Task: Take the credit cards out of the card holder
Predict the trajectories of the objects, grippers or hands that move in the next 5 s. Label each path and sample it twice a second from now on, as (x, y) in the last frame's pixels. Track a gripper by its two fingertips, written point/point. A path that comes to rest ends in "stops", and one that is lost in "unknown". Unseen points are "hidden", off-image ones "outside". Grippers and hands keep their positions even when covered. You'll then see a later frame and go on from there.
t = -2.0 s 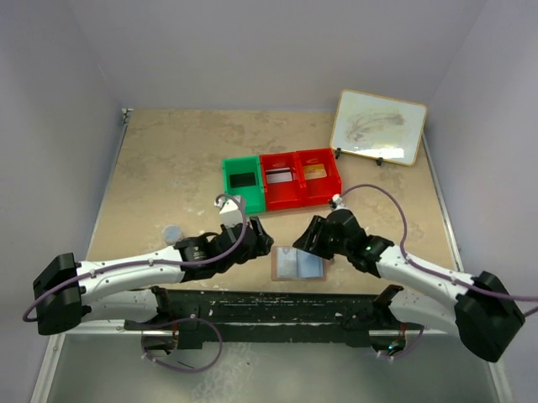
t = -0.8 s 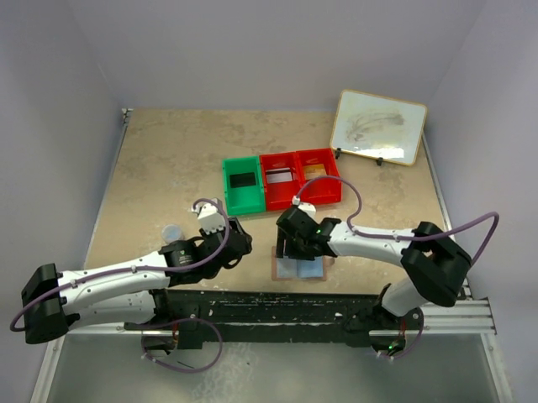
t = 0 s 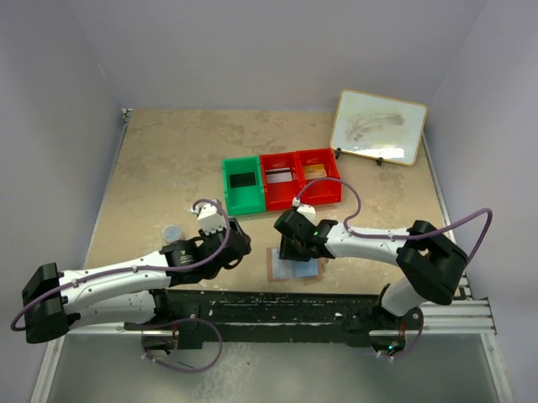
left gripper: (250, 247)/(236, 222) (250, 247)/(236, 222) (250, 247)/(236, 222) (264, 250)/(249, 225) (276, 253)/(259, 229) (275, 258)/(253, 234) (276, 267)/(255, 243) (286, 268)/(268, 244) (300, 264)/(284, 240) (311, 266)/(297, 241) (299, 260)/(284, 237)
right gripper: (281, 257)/(299, 259) (275, 257)/(295, 259) (273, 257)/(292, 259) (275, 254)/(292, 258) (277, 251)/(292, 257) (275, 252)/(291, 257) (273, 252)/(291, 257) (279, 248)/(298, 254) (291, 241)/(311, 249) (303, 240)/(324, 252) (300, 243)/(321, 254)

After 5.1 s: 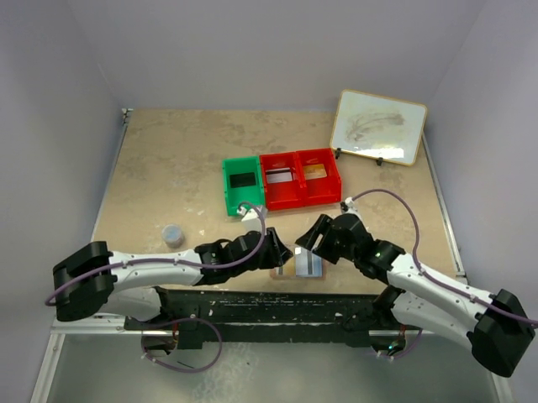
left gripper: (292, 255)/(276, 233) (278, 259)/(266, 238) (280, 264)/(270, 245) (282, 267)/(275, 250) (282, 268)/(278, 254) (283, 269)/(281, 255) (283, 269)/(282, 255) (284, 269)/(282, 255) (281, 267)/(280, 253) (285, 245)/(289, 234) (288, 247)/(294, 241)
right gripper: (297, 243)/(317, 254) (285, 249)/(305, 258) (286, 254)/(305, 262) (287, 258)/(305, 266) (292, 260)/(309, 269) (294, 261)/(310, 269) (295, 261)/(311, 269) (293, 260)/(308, 268) (294, 261)/(308, 268) (302, 264)/(318, 273) (301, 274)/(318, 282)

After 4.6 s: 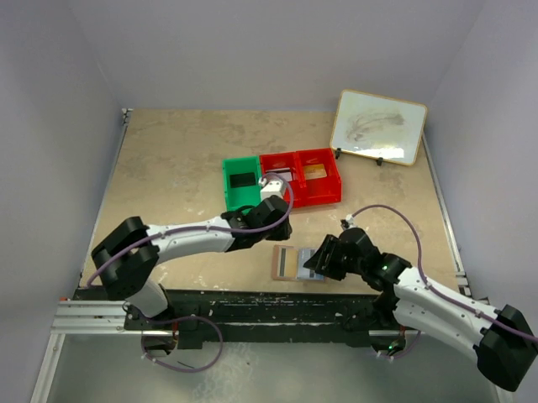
silver card with black stripe: (311, 264) (311, 264) (302, 252) (294, 254) (284, 260) stops
left gripper: (286, 239)/(291, 229) (288, 250)/(295, 245) (281, 263)/(287, 253) (286, 273)/(289, 260) (286, 271)/(288, 257) (279, 269)/(284, 254) (280, 268)/(288, 254) (280, 268)/(287, 254) (278, 269)/(286, 254) (277, 269)/(283, 255) (282, 271)/(287, 260)
right gripper: (304, 264)/(320, 274) (300, 278)/(317, 285) (303, 257)/(320, 268) (293, 240)/(313, 248) (285, 238)/(304, 245) (289, 255)/(307, 263) (289, 258)/(306, 266) (290, 260)/(303, 266) stops

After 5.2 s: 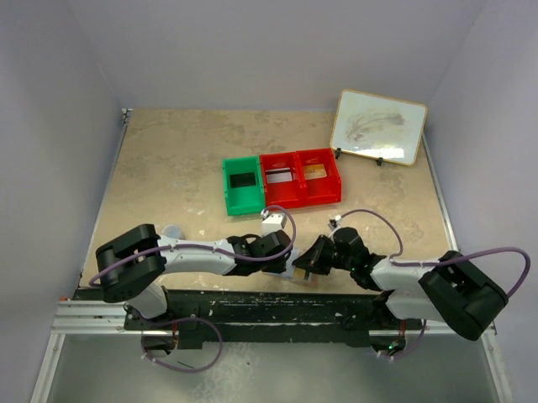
silver card with black stripe: (288, 261) (287, 261) (290, 261) (290, 261) (289, 261) (292, 260) (299, 262) (298, 261) (298, 251) (304, 232) (304, 203)
left gripper: (282, 271)/(288, 260) (282, 271)/(288, 260) (282, 271)/(288, 260) (282, 271)/(288, 260) (282, 271)/(288, 260) (282, 271)/(287, 260) (280, 270)/(286, 258) (279, 269)/(285, 256) (278, 266)/(283, 254) (262, 261)/(268, 249) (236, 243)/(233, 217)
right gripper: (293, 263)/(299, 266) (291, 263)/(298, 266) (295, 263)/(301, 267) (294, 261)/(300, 266) (293, 260)/(299, 264) (295, 259)/(300, 263) (300, 260)/(304, 264) (299, 259)/(303, 262) (299, 249)/(303, 253) (304, 231)/(308, 235) (306, 205)/(309, 208)

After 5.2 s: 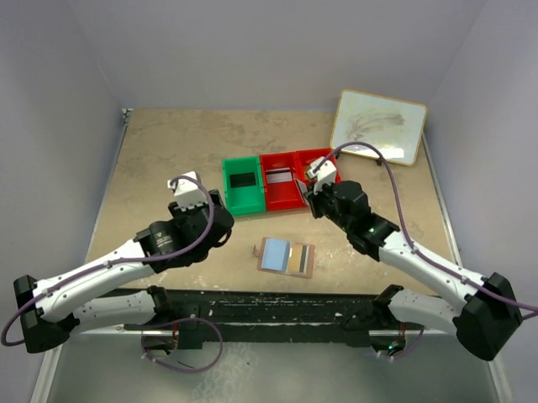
silver card with black stripe: (303, 192) hidden hidden hidden hidden hidden hidden hidden (281, 175) stops
left gripper: (228, 233)/(219, 197) (218, 225)/(192, 195) (210, 219)/(169, 197) (204, 215)/(153, 198) (205, 215)/(153, 198) (206, 215)/(154, 197) (207, 215)/(155, 197) (208, 215)/(156, 197) stops
right gripper: (305, 195)/(308, 198) (291, 185)/(294, 189) (278, 180)/(282, 183) (269, 175)/(272, 179) (268, 175)/(271, 179) (267, 175)/(271, 179) (267, 175)/(271, 179) (273, 173)/(277, 176) (285, 168)/(292, 172) (279, 180)/(285, 183) (278, 181)/(284, 184)

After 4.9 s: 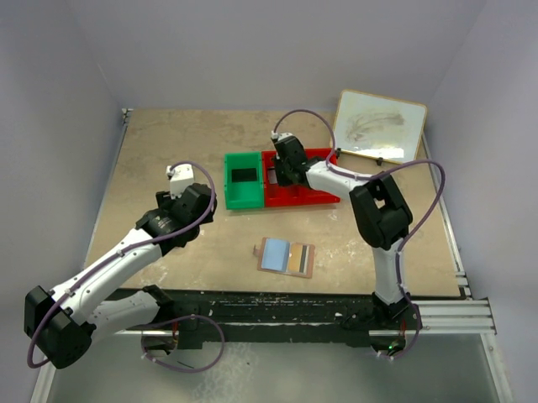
left gripper: (212, 217)/(160, 197) (212, 217)/(160, 197) (212, 217)/(160, 197) (212, 217)/(160, 197) (212, 218)/(161, 197) (241, 220)/(228, 192) (276, 234)/(285, 209) (284, 244)/(296, 222) (281, 253)/(290, 235) (276, 270)/(285, 252) (291, 291)/(298, 272)
right gripper: (278, 181)/(284, 184) (278, 181)/(284, 184) (275, 182)/(281, 184) (272, 182)/(278, 184) (279, 178)/(286, 181) (292, 229)/(305, 236) (294, 265)/(312, 270) (295, 279)/(314, 281) (294, 269)/(311, 273) (292, 249)/(308, 256) (286, 230)/(301, 241)

